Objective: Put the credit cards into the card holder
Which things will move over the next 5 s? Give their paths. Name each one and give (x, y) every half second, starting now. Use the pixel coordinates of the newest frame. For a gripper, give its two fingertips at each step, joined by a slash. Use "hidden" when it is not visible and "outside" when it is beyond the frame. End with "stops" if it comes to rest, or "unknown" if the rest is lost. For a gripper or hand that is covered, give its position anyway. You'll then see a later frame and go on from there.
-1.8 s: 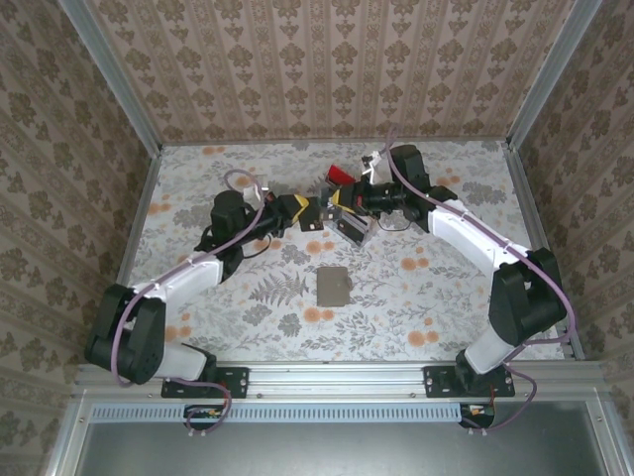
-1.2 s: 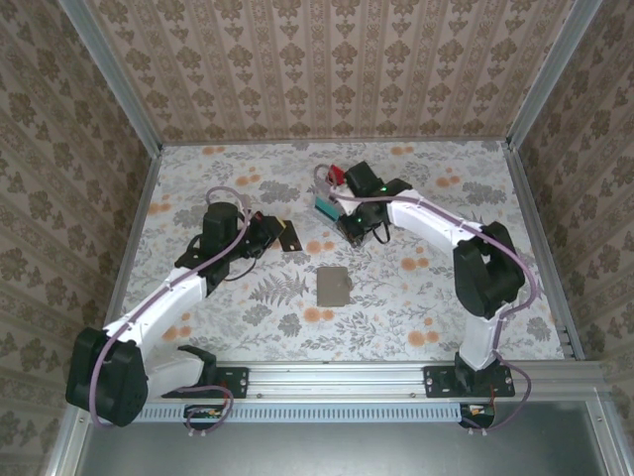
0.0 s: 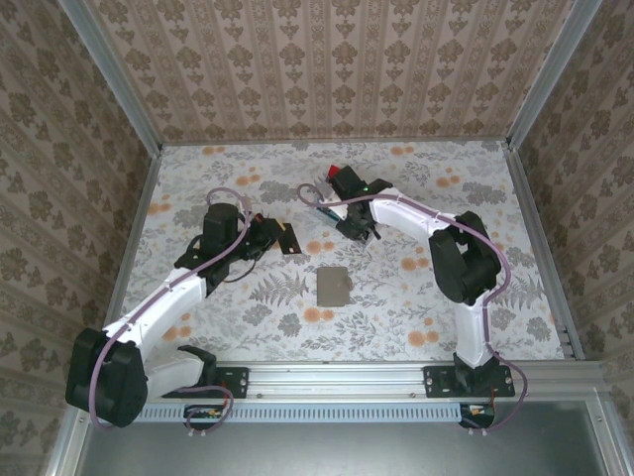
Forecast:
black credit card: (287, 239) (304, 232) (312, 227) (318, 232) (340, 268) (360, 278) (372, 280) stops
robot's left gripper: (282, 228)/(283, 228) (300, 222)/(300, 222) (311, 211)/(311, 211) (309, 216)/(313, 209) (287, 255)/(303, 243) (296, 266)/(318, 259) (311, 266)/(334, 262) (314, 270)/(338, 268) (324, 267)/(356, 271) (321, 271)/(354, 277) (319, 272)/(350, 277)
robot's right gripper: (351, 230)/(356, 224) (341, 210)/(351, 209) (319, 218)/(326, 222) (320, 223)/(321, 223) (342, 268)/(342, 268) (364, 279)/(364, 279) (372, 274)/(372, 274) (380, 280)/(380, 280) stops

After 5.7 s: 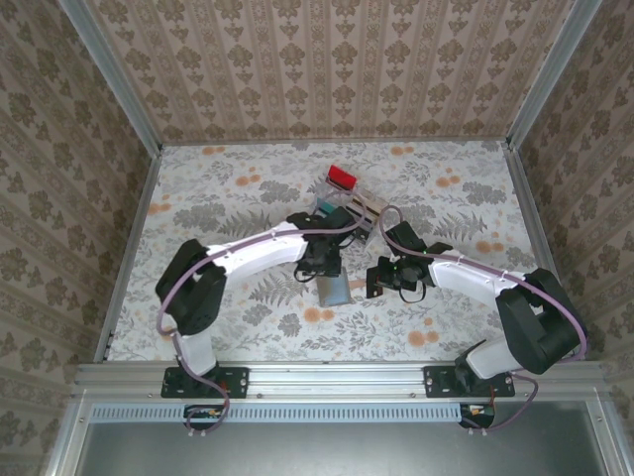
black credit card: (374, 283) (378, 274) (375, 271) (368, 277) (366, 277) (368, 274) (369, 271) (369, 277) (361, 278) (353, 280) (346, 282)
robot's left gripper: (316, 270)/(329, 271) (312, 277)/(313, 277) (322, 272)/(322, 272) (322, 272)/(323, 272) (323, 272)/(323, 272) (324, 272)/(324, 272) (324, 272)/(324, 272) (324, 272)/(324, 272) (324, 274)/(324, 273) (324, 275)/(324, 275) (307, 282)/(320, 278)
robot's right gripper: (381, 281)/(381, 281) (382, 277)/(382, 277) (377, 267)/(377, 267) (372, 277)/(372, 277) (365, 277)/(365, 277) (373, 272)/(373, 272) (373, 269)/(373, 269) (371, 275)/(371, 275) (365, 272)/(365, 272) (347, 271)/(348, 271) (349, 279)/(349, 279)

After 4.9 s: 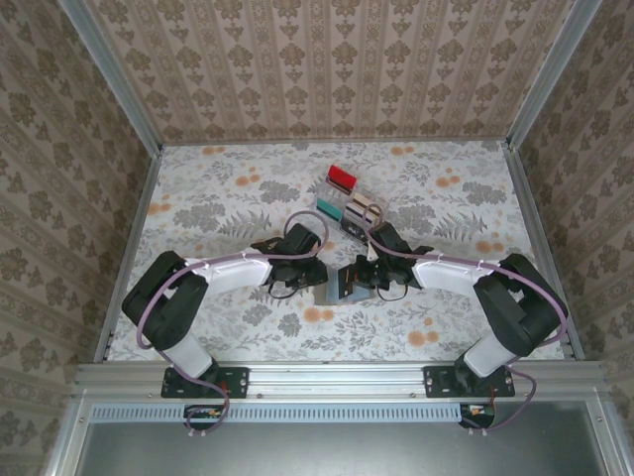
black credit card: (346, 282) (346, 282) (349, 282) (346, 281) (343, 282) (342, 285) (337, 286) (336, 287) (334, 288) (329, 288) (326, 288)
robot's right gripper: (349, 280)/(349, 280) (349, 279)/(349, 279) (355, 279)/(355, 279) (349, 280)/(349, 280) (346, 280)/(346, 280) (347, 284)/(347, 284) (341, 285)/(342, 285) (341, 286)/(346, 289) (342, 288)/(344, 289) (333, 287)/(336, 288) (343, 283)/(349, 285)

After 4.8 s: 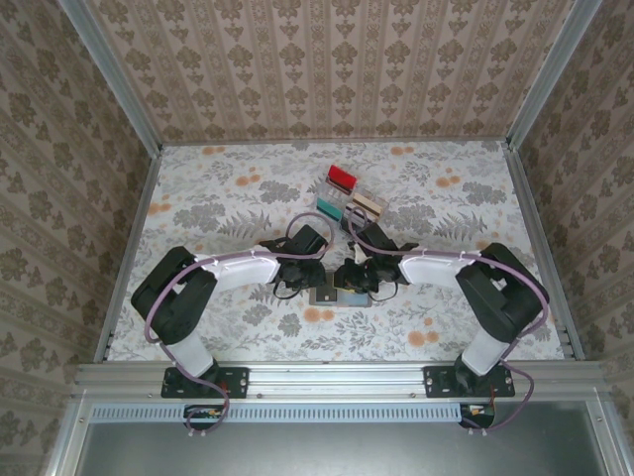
white credit card with black stripe: (360, 213) (360, 213) (360, 213) (360, 213) (356, 217) (349, 223) hidden hidden hidden hidden hidden
robot's left gripper: (310, 282)/(319, 280) (310, 282)/(318, 280) (309, 282)/(319, 280) (307, 270)/(320, 268) (294, 265)/(309, 261) (291, 264)/(306, 260) (283, 265)/(301, 259) (275, 268)/(294, 261) (274, 267)/(292, 260) stops
robot's right gripper: (335, 285)/(340, 287) (358, 288)/(361, 288) (362, 266)/(368, 266) (379, 197)/(396, 198) (367, 195)/(381, 199) (359, 211)/(372, 214) (344, 222)/(349, 219) (347, 225)/(353, 221) (345, 227)/(353, 221) (351, 223)/(356, 219) (354, 219)/(356, 217)

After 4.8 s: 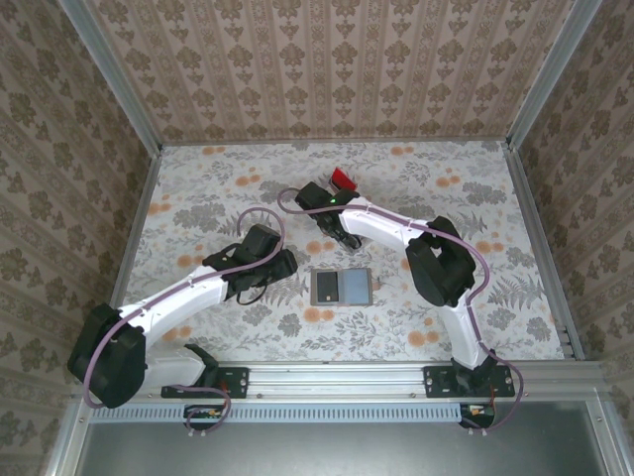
white credit card with black stripe: hidden hidden hidden (352, 215) (344, 223) (332, 225) (331, 224) (331, 224) (323, 242) (318, 273) (325, 279)
robot's left gripper: (271, 271)/(289, 264) (271, 271)/(289, 264) (272, 272)/(290, 265) (277, 267)/(295, 259) (298, 244)/(313, 232) (318, 233)/(326, 224) (321, 228)/(326, 221) (323, 223)/(323, 222) (312, 239)/(312, 239) (311, 269)/(311, 269) (317, 275)/(317, 275)
robot's right gripper: (353, 221)/(356, 218) (354, 218)/(355, 218) (355, 216)/(355, 216) (360, 211)/(360, 211) (352, 220)/(352, 220) (343, 223)/(343, 223) (340, 223)/(340, 223) (342, 224)/(342, 224) (348, 240)/(352, 242) (349, 273)/(354, 275) (362, 281)/(366, 282)

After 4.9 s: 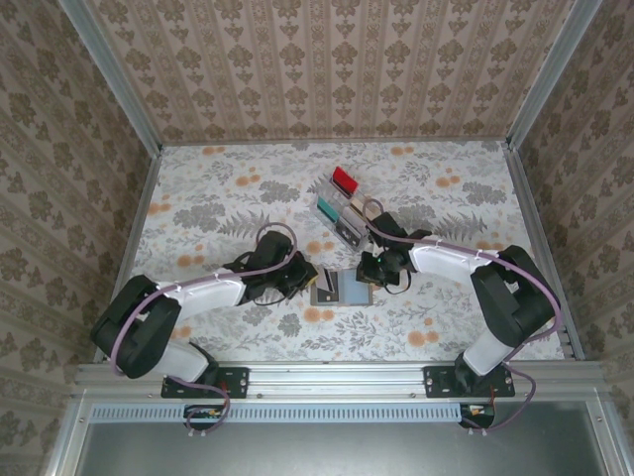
white credit card with black stripe: (323, 280) (331, 280) (333, 284) (335, 284) (337, 284) (341, 283) (344, 282) (348, 283) stops
robot's left gripper: (316, 275)/(316, 275) (328, 274)/(328, 274) (328, 280)/(329, 279) (331, 283)/(331, 283) (332, 282)/(333, 282) (335, 282)/(336, 281) (337, 281)/(338, 281) (337, 283)/(339, 283) (342, 282)/(348, 281) (340, 286)/(345, 285) (346, 285)/(350, 285)

